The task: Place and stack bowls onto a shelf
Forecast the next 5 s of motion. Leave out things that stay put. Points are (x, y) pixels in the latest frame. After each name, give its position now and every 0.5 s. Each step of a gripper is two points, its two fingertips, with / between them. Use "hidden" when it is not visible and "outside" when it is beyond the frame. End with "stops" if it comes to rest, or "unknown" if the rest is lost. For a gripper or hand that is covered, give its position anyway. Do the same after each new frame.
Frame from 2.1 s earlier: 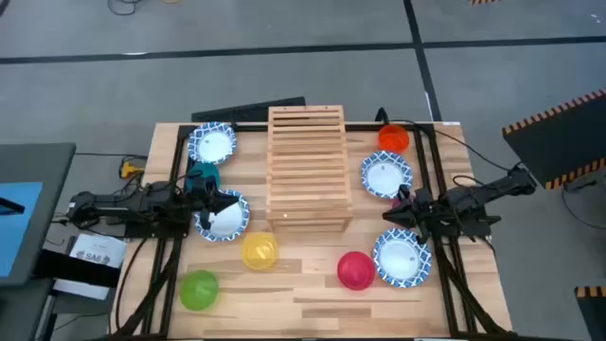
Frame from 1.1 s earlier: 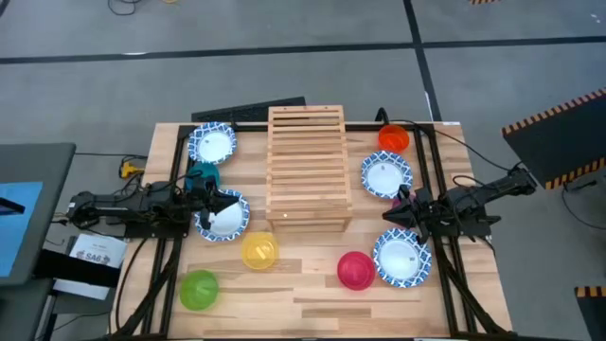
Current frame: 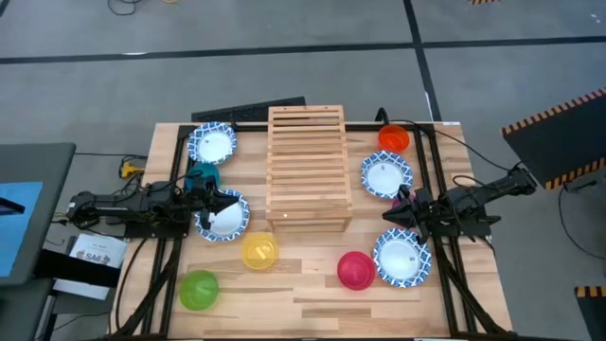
orange bowl: (393, 139) (393, 139) (393, 139) (393, 139) (393, 139) (393, 139) (393, 139) (393, 139) (391, 138) (390, 137) (378, 121)
robot's right gripper: (383, 217)/(382, 215) (383, 217)/(382, 215) (383, 215)/(382, 212) (406, 157)/(405, 157) (391, 133)/(398, 133) (400, 154)/(412, 162) (396, 149)/(406, 160) (397, 147)/(405, 158) (397, 151)/(401, 157) (401, 145)/(401, 146) (393, 120)/(393, 121)

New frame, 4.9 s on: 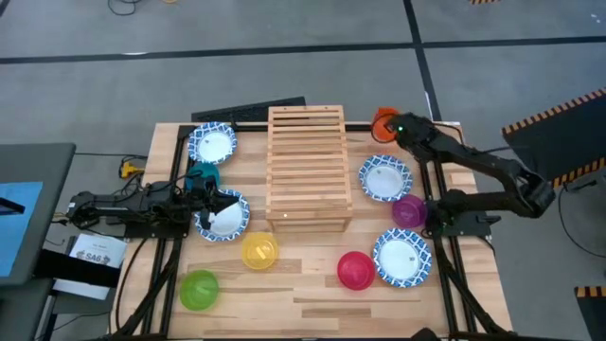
orange bowl: (386, 124) (344, 107) (312, 118) stops
robot's left gripper: (240, 200)/(240, 200) (240, 201)/(240, 201) (240, 200)/(240, 200) (240, 201)/(240, 201) (240, 200)/(240, 200) (240, 200)/(240, 200) (240, 200)/(240, 200) (239, 200)/(239, 200) (225, 164)/(226, 166) (216, 157)/(228, 162) (212, 176)/(225, 178)
robot's right gripper: (398, 131)/(398, 131) (359, 106)/(359, 106) (325, 117)/(326, 117) (321, 113)/(323, 113) (320, 111)/(326, 110) (345, 123)/(355, 116) (356, 161)/(362, 155) (352, 160)/(355, 152) stops

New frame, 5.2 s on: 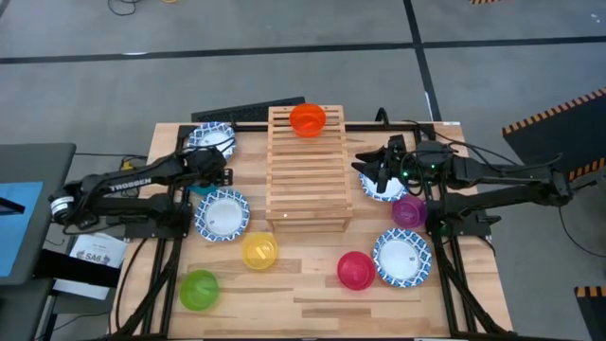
teal bowl: (203, 178) (203, 179) (204, 179) (210, 163) (249, 121) (288, 102) (305, 107) (306, 111) (307, 116) stops
robot's left gripper: (209, 178)/(222, 178) (213, 180)/(225, 180) (221, 180)/(221, 180) (223, 168)/(223, 168) (258, 124)/(258, 124) (305, 120)/(305, 120) (309, 128)/(309, 128) (309, 127)/(310, 129) (311, 122)/(311, 132) (311, 121)/(313, 131) (287, 123)/(289, 132)
robot's right gripper: (352, 163)/(355, 155) (352, 164)/(355, 155) (352, 163)/(356, 155) (352, 162)/(356, 154) (353, 155)/(357, 148) (353, 155)/(357, 149) (352, 162)/(355, 155) (352, 162)/(355, 155) (352, 161)/(356, 154) (353, 155)/(357, 148) (354, 151)/(358, 145)

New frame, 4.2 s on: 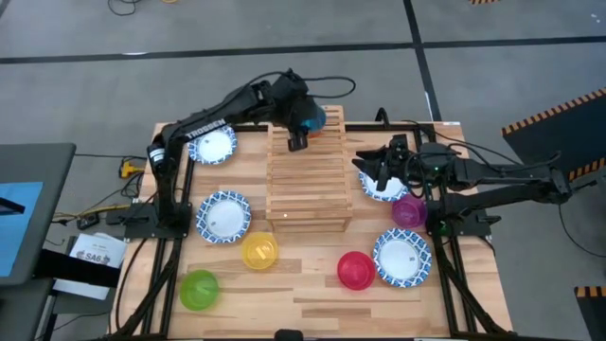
blue patterned paper plate: (385, 178) (385, 178) (385, 178) (385, 178) (385, 178) (385, 178) (385, 178) (386, 177) (389, 164) (353, 152) (324, 154)
robot's left gripper: (309, 116)/(311, 128) (309, 118)/(310, 128) (267, 134)/(268, 144) (247, 135)/(249, 145) stops
robot's right gripper: (352, 160)/(356, 153) (353, 153)/(358, 146) (353, 152)/(358, 144) (355, 154)/(360, 146) (381, 184)/(389, 175) (383, 203)/(390, 193) (381, 208)/(386, 197) (383, 202)/(387, 193) (390, 187)/(390, 187) (363, 161)/(363, 161) (327, 189)/(327, 189)

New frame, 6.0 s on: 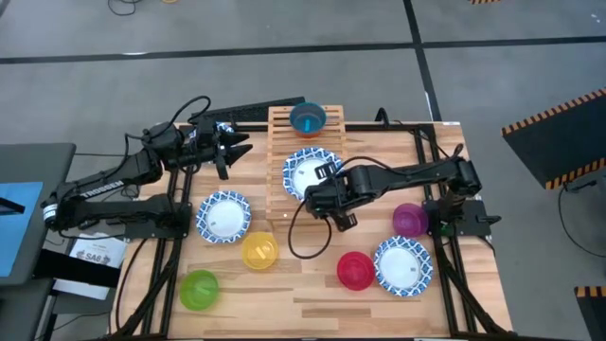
purple bowl: (410, 220) (410, 220) (410, 220) (410, 220) (410, 220) (410, 220) (410, 220) (411, 221) (410, 217) (398, 185) (362, 143)
robot's left gripper: (249, 136)/(252, 144) (250, 136)/(252, 145) (253, 149)/(253, 159) (253, 150)/(253, 160) (253, 150)/(253, 159) (252, 147)/(253, 156) stops
robot's right gripper: (329, 202)/(325, 192) (330, 202)/(326, 186) (357, 177)/(362, 163) (353, 170)/(358, 157) (360, 184)/(364, 173) (395, 228)/(406, 221) (391, 227)/(403, 223) (393, 228)/(402, 223) (395, 226)/(396, 226) (396, 199)/(396, 199) (347, 141)/(348, 141)

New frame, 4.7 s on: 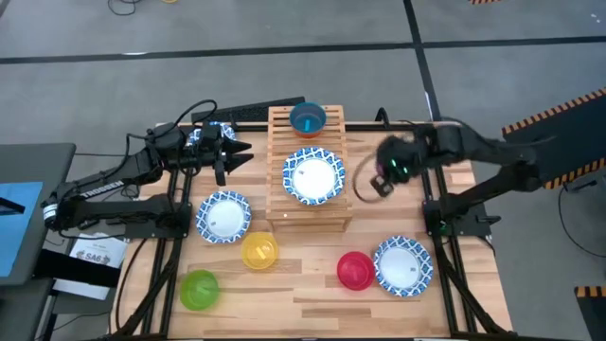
purple bowl: (390, 166) (344, 128) (315, 106) (311, 110) (308, 113) stops
robot's left gripper: (252, 146)/(253, 154) (252, 146)/(253, 154) (252, 146)/(253, 154) (252, 146)/(253, 154) (252, 146)/(253, 154) (252, 146)/(253, 154) (252, 146)/(253, 154) (251, 145)/(253, 153) (252, 147)/(253, 157) (237, 133)/(245, 137) (222, 152)/(230, 157)
robot's right gripper: (382, 174)/(383, 174) (325, 126)/(325, 126) (314, 126)/(314, 126) (310, 126)/(310, 125) (308, 128)/(309, 125) (308, 127)/(310, 120) (314, 135)/(319, 120) (340, 141)/(345, 127) (343, 151)/(347, 139) (339, 150)/(344, 138) (338, 157)/(343, 145)

